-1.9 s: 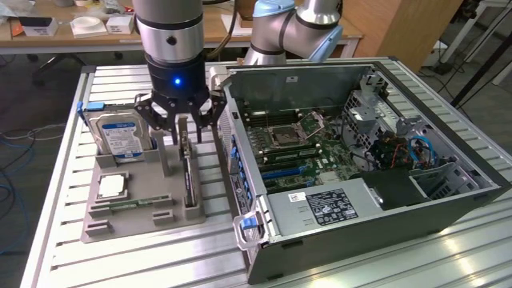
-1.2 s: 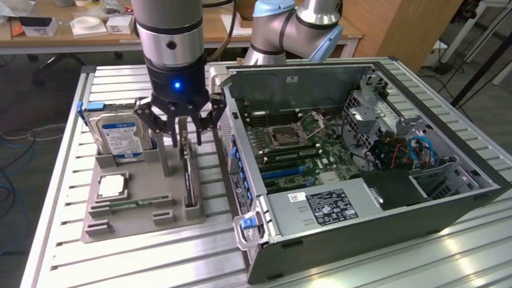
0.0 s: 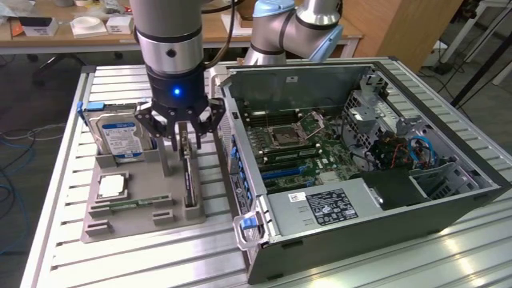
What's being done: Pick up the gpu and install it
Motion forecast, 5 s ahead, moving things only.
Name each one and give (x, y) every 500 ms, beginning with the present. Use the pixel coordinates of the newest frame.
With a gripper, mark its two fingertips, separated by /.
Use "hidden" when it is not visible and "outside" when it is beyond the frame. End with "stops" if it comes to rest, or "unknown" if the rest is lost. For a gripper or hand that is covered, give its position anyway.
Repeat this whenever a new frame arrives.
gripper: (198, 147)/(177, 149) (198, 148)/(177, 150) (198, 149)/(177, 151) (198, 149)/(177, 151) (198, 150)/(177, 151) (198, 151)/(177, 153) (198, 155)/(178, 157) (198, 159)/(178, 161) (198, 165)/(178, 167) (198, 170)/(178, 172) (199, 174)/(179, 176)

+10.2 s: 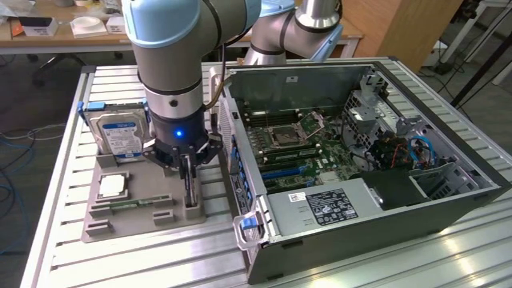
graphics card: (189, 175) (189, 175) (189, 175) (189, 175) (189, 175) (189, 175) (189, 174) (188, 172) (188, 169) (187, 166) (187, 163)
gripper: (193, 176)/(185, 177) (193, 176)/(185, 177) (193, 176)/(185, 177) (193, 176)/(185, 177) (193, 176)/(185, 177) (193, 176)/(185, 177) (193, 175)/(184, 176) (193, 173)/(184, 174) (193, 170)/(184, 171) (192, 167)/(183, 168) (192, 163)/(183, 164)

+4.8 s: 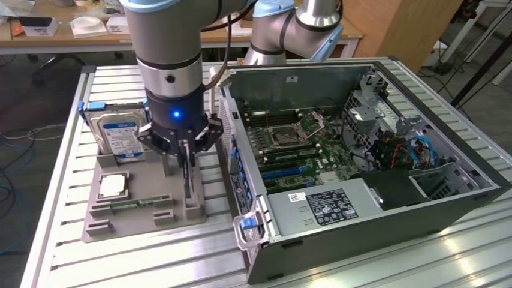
graphics card: (187, 164) (187, 161) (186, 157) (186, 154) (185, 150) (185, 146) (184, 140) (183, 133) (182, 124) (181, 116) (180, 108)
gripper: (192, 165)/(183, 165) (192, 161)/(183, 162) (191, 159)/(182, 159) (191, 154)/(181, 155) (190, 150)/(180, 151) (190, 146)/(180, 146) (189, 140)/(179, 140) (188, 133)/(177, 134) (187, 125)/(176, 126) (186, 114)/(175, 115) (185, 104)/(173, 105)

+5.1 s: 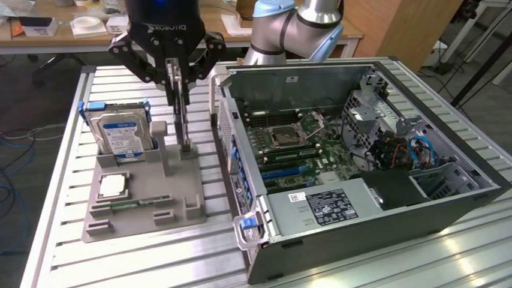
graphics card: (180, 106) (180, 106) (182, 106) (185, 106) (187, 105) (190, 105) (192, 105) (194, 104) (196, 104) stops
gripper: (185, 103)/(173, 104) (185, 103)/(173, 104) (185, 103)/(174, 104) (189, 102)/(178, 103) (192, 102)/(181, 103) (194, 102)/(183, 103) (196, 102)/(185, 103) (198, 102)/(187, 102) (200, 101)/(188, 102) stops

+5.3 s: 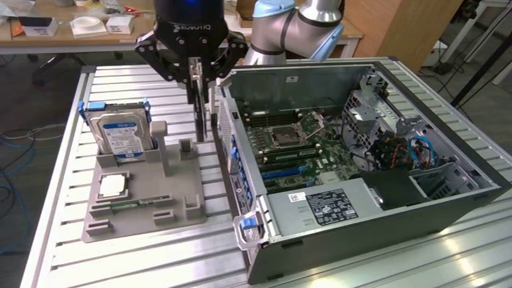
graphics card: (199, 104) (201, 104) (204, 104) (206, 103) (210, 103) (214, 103) (217, 102) (219, 102) (220, 102) stops
gripper: (204, 101)/(192, 102) (205, 101)/(194, 102) (207, 101)/(196, 102) (210, 101)/(199, 101) (214, 100)/(203, 101) (217, 100)/(206, 101) (220, 100)/(209, 100) (222, 100)/(211, 100) (224, 99)/(213, 100) stops

